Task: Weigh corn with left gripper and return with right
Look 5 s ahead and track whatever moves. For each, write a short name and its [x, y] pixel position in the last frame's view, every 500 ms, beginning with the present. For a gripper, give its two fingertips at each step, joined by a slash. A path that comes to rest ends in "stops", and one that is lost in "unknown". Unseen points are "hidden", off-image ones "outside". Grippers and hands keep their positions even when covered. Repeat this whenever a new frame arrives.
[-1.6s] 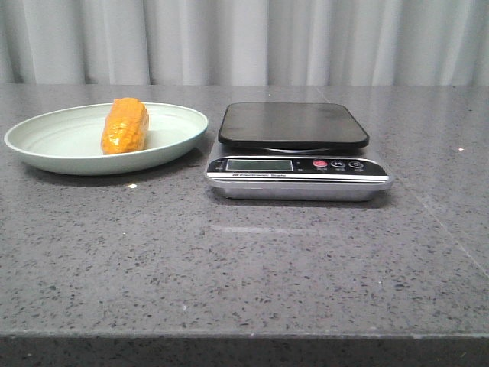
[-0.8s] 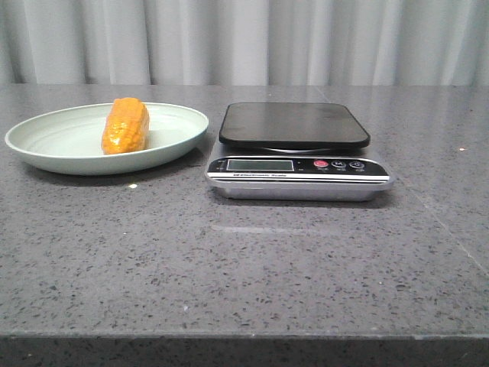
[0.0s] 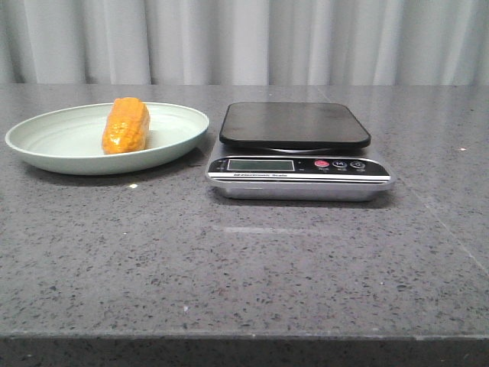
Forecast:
orange corn cob: [125, 126] [125, 126] [125, 126] [125, 126] [124, 126] [120, 120] [153, 84] [255, 62] [276, 98] stops
left gripper: outside outside outside [22, 35]/[77, 32] [83, 102]/[145, 99] [92, 132]/[153, 132] [134, 88]/[186, 94] [236, 72]/[288, 73] [255, 98]/[316, 96] [244, 55]/[315, 51] [232, 16]/[301, 13]

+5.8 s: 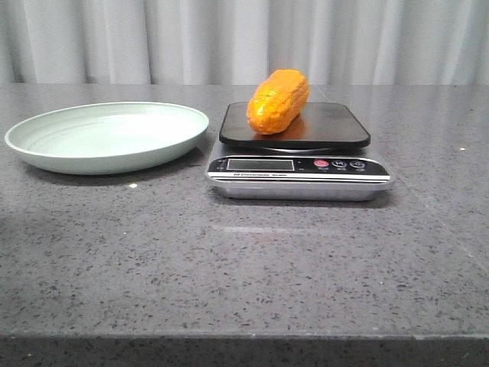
orange corn cob: [277, 102] [277, 102] [277, 102] [277, 102] [277, 102] [277, 102] [277, 102] [277, 102] [280, 98] [216, 34] [147, 70]
right gripper: outside outside outside outside outside outside [251, 0]/[329, 4] [243, 73]/[322, 80] [251, 111]/[310, 115] [184, 52]/[242, 59] [116, 86]/[173, 96]

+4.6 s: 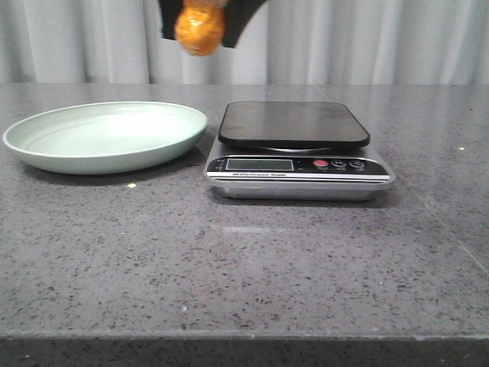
orange corn cob: [202, 21] [136, 81] [123, 125] [128, 125] [130, 125] stops
right gripper: [170, 38]/[228, 47] [105, 96]/[162, 106] [95, 96]/[171, 105] [112, 34]/[189, 41] outside outside outside outside outside outside outside

